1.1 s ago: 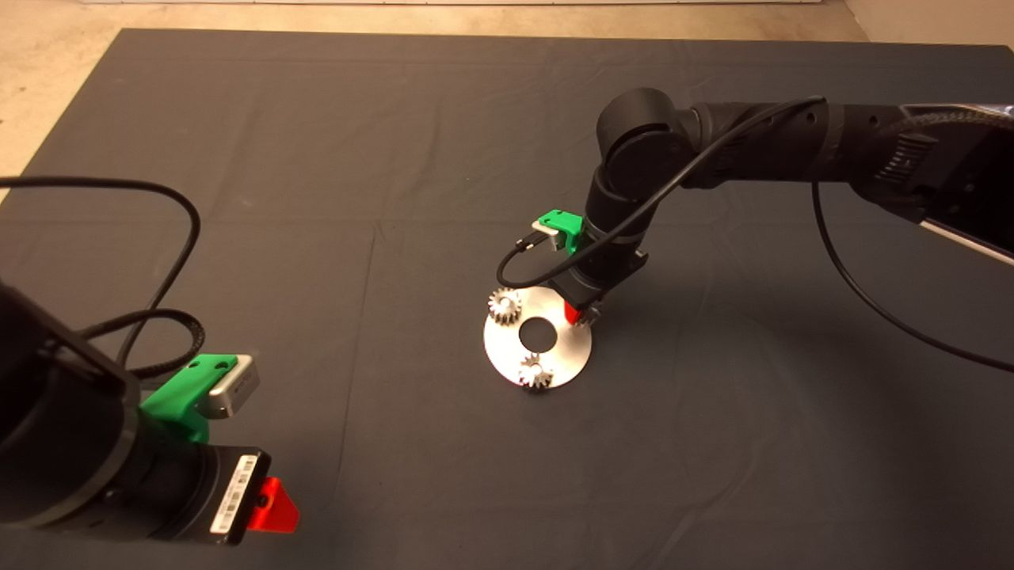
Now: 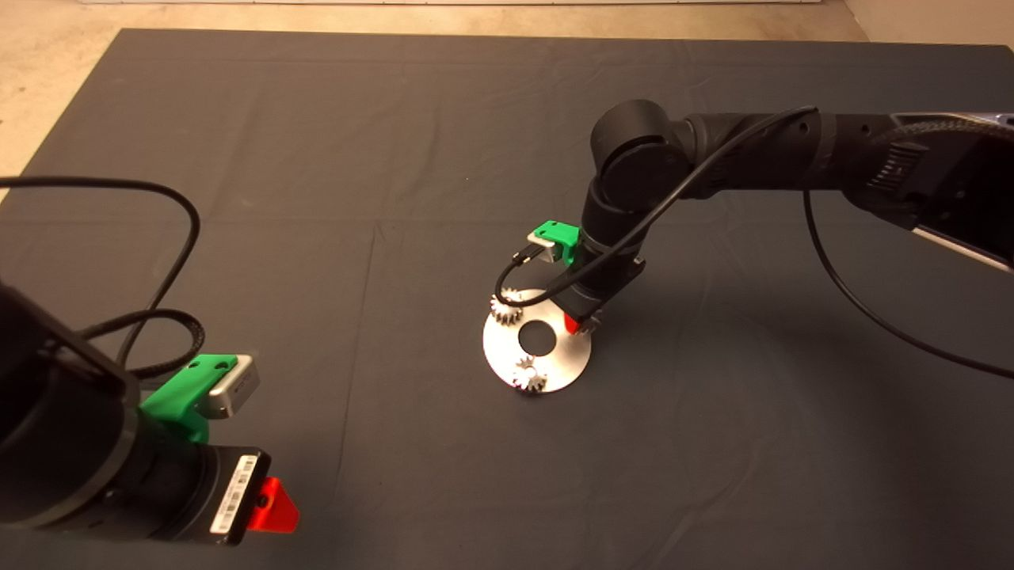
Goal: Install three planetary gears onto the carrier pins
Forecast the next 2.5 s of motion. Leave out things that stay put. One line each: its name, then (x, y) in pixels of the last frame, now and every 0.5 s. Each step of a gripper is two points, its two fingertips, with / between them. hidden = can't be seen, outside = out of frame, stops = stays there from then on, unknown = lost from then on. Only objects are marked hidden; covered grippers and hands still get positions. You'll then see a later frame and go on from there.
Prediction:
robot's right gripper: (572, 329)/(591, 313) (568, 334)/(586, 317) (567, 333)/(587, 316) (566, 334)/(590, 314) (607, 305)/(639, 281) (710, 415)/(757, 382)

